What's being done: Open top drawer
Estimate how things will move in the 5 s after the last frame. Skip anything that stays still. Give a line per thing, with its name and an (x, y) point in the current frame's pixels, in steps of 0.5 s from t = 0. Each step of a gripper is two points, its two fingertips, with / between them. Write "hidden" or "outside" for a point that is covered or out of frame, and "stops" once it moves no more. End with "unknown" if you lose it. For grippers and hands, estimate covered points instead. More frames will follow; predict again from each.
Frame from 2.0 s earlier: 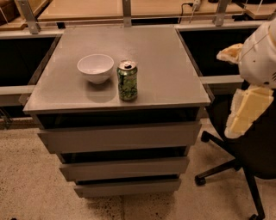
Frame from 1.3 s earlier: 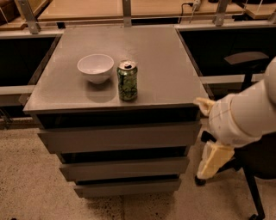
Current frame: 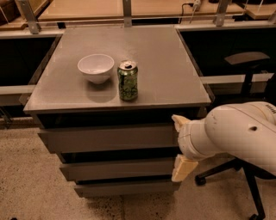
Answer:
robot gripper with yellow fingers: (173, 117)/(175, 180) (167, 115)/(170, 174) (164, 116)/(168, 173) (164, 118)/(168, 168) (164, 120)/(168, 162) (163, 121)/(167, 159) (162, 122)/(165, 160) (159, 124)/(163, 163) (156, 123)/(162, 173) (156, 121)/(163, 179) (157, 118)/(165, 179)

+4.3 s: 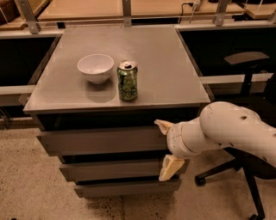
grey top drawer: (119, 135) (119, 135) (119, 135) (119, 135) (119, 135) (119, 137) (119, 138) (119, 139) (119, 140) stops
robot gripper with yellow fingers: (155, 122)/(162, 179) (156, 119)/(164, 179) (158, 119)/(167, 176) (160, 120)/(169, 171) (162, 120)/(171, 166) (162, 124)/(169, 161) (162, 128)/(167, 156) (161, 131)/(168, 162) (159, 132)/(174, 182) (158, 132)/(179, 197) (158, 130)/(180, 191)

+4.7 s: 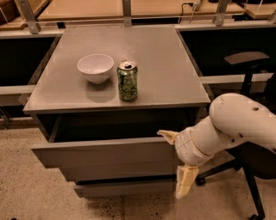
grey top drawer: (119, 141) (119, 141) (119, 141) (119, 142) (119, 145) (119, 147) stops
robot gripper with yellow fingers: (158, 132)/(179, 197) (159, 129)/(181, 188) (158, 132)/(178, 179) (158, 137)/(173, 171) (158, 143)/(169, 167) (158, 148)/(171, 173) (156, 151)/(172, 182) (155, 151)/(171, 182) (160, 147)/(166, 161) (163, 143)/(165, 146) (161, 140)/(163, 143)

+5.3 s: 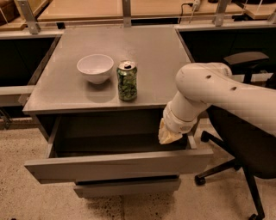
grey top drawer: (119, 148) (119, 148) (119, 149) (119, 152) (119, 157) (119, 159) (119, 162) (119, 163) stops
robot gripper with yellow fingers: (160, 140)/(162, 143) (156, 143)/(158, 146) (154, 149)/(156, 152) (155, 153)/(158, 156) (157, 158)/(160, 162) (159, 168)/(162, 172) (160, 176)/(163, 180) (160, 180)/(163, 184) (163, 180)/(166, 183) (166, 175)/(169, 180) (168, 170)/(172, 175)

